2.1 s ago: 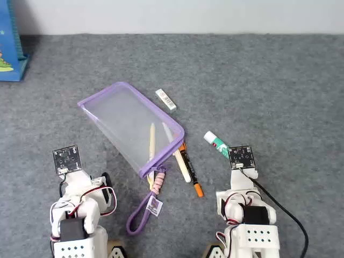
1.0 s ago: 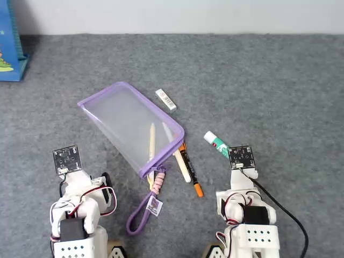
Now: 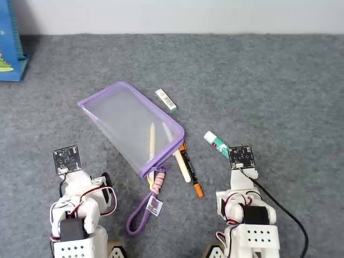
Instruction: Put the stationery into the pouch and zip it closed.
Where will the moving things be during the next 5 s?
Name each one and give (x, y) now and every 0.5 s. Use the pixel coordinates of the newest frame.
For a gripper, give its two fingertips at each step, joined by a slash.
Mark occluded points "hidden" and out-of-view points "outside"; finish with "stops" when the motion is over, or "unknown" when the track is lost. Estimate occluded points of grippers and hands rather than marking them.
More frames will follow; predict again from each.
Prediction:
right gripper: (224, 197)/(230, 197) (216, 191)/(223, 190) (208, 185)/(215, 183) (194, 182)/(202, 179) (167, 184)/(180, 179) (152, 186)/(170, 179) (155, 182)/(172, 176) (158, 179)/(172, 174) (160, 178)/(170, 174) (162, 177)/(169, 175) (160, 173)/(166, 170)

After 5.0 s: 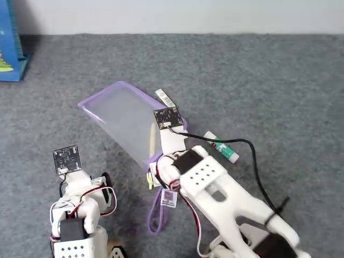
purple mesh zipper pouch: (134, 124) (133, 119) (131, 121) (130, 122) (130, 122) (130, 122) (130, 121) (129, 120) (125, 117) (119, 113) (120, 116)
left gripper: (98, 178)/(105, 176) (98, 178)/(105, 176) (98, 176)/(104, 173) (95, 167)/(110, 165) (91, 154)/(123, 153) (94, 154)/(139, 158) (91, 157)/(142, 161) (90, 156)/(138, 158) (90, 151)/(123, 151) (88, 148)/(105, 147) (84, 150)/(97, 148)
right gripper: (160, 173)/(166, 170) (153, 163)/(160, 161) (149, 166)/(156, 162) (147, 167)/(154, 162) (147, 167)/(154, 162) (149, 167)/(156, 162) (148, 167)/(155, 162) (147, 167)/(153, 162) (145, 167)/(152, 162) (144, 169)/(151, 163) (144, 178)/(153, 172)

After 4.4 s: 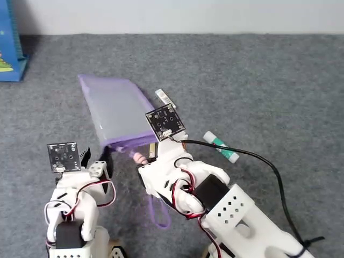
purple mesh zipper pouch: (119, 113) (120, 116) (121, 118) (121, 121) stops
left gripper: (89, 148)/(107, 147) (85, 149)/(99, 148) (81, 151)/(90, 150) (77, 153)/(82, 151) stops
right gripper: (144, 167)/(151, 162) (144, 176)/(153, 170) (144, 186)/(155, 179) (144, 195)/(156, 187) (149, 189)/(162, 181) (151, 190)/(163, 183) (172, 175)/(183, 169) (195, 161)/(208, 155) (186, 163)/(200, 156) (170, 168)/(183, 162) (154, 174)/(167, 167)

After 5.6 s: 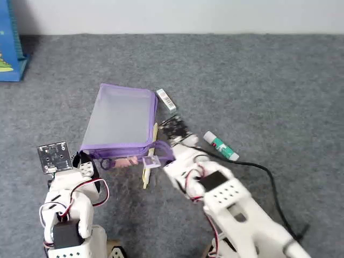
purple mesh zipper pouch: (121, 121) (119, 120) (117, 119) (116, 119) (116, 119) (115, 119) (112, 119) (108, 118) (106, 119) (111, 120) (112, 121)
right gripper: (171, 160)/(178, 157) (184, 157)/(194, 153) (197, 153)/(209, 149) (185, 155)/(196, 151) (166, 160)/(176, 156) (155, 160)/(164, 157) (173, 146)/(180, 144) (191, 133)/(197, 132) (224, 117)/(231, 116) (239, 112)/(247, 111) (199, 132)/(206, 125)

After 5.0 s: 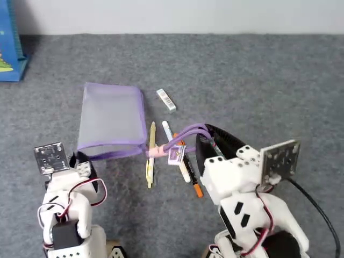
purple mesh zipper pouch: (112, 121) (127, 120) (123, 126) (119, 132) (113, 140) (112, 141) (112, 141) (112, 141) (112, 141) (112, 141) (107, 144)
green and white glue stick: (221, 147) (221, 147) (221, 147) (221, 147) (221, 147) hidden hidden hidden hidden (218, 150) (222, 161)
left gripper: (74, 153)/(79, 152) (78, 149)/(113, 146) (78, 155)/(102, 153) (77, 159)/(91, 159) (75, 157)/(81, 160) (75, 157)/(81, 160) (75, 157)/(81, 160) (75, 157)/(81, 160) (75, 157)/(81, 160) (75, 157)/(81, 160) (69, 155)/(75, 158)
right gripper: (199, 132)/(206, 125) (209, 140)/(216, 131) (207, 150)/(222, 137) (209, 161)/(234, 145) (219, 179)/(264, 169) (203, 184)/(240, 173) (195, 176)/(223, 165) (203, 155)/(227, 147) (206, 150)/(225, 143) (212, 147)/(222, 144) (213, 153)/(224, 149)

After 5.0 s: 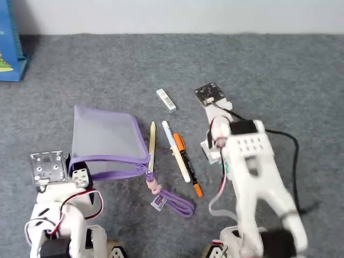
purple mesh zipper pouch: (107, 144) (106, 145) (106, 147) (108, 145) (110, 144) (110, 144) (110, 144) (109, 143) (101, 144) stops
green and white glue stick: (222, 161) (201, 150) (177, 135) (143, 127) (118, 123) (105, 125) (102, 138) (101, 138) (95, 139) stops
left gripper: (69, 155)/(75, 158) (67, 150)/(73, 152) (69, 148)/(74, 147) (74, 144)/(79, 143) (75, 143)/(80, 142) (75, 143)/(80, 142) (75, 143)/(80, 142) (74, 143)/(79, 142) (66, 145)/(71, 144) stops
right gripper: (213, 153)/(224, 149) (188, 148)/(204, 140) (161, 130)/(181, 121) (127, 122)/(148, 111) (103, 119)/(123, 107) (95, 117)/(115, 105) (104, 123)/(126, 104) (161, 115)/(187, 107) (171, 110)/(193, 104) (169, 106)/(187, 100) (174, 105)/(186, 101)

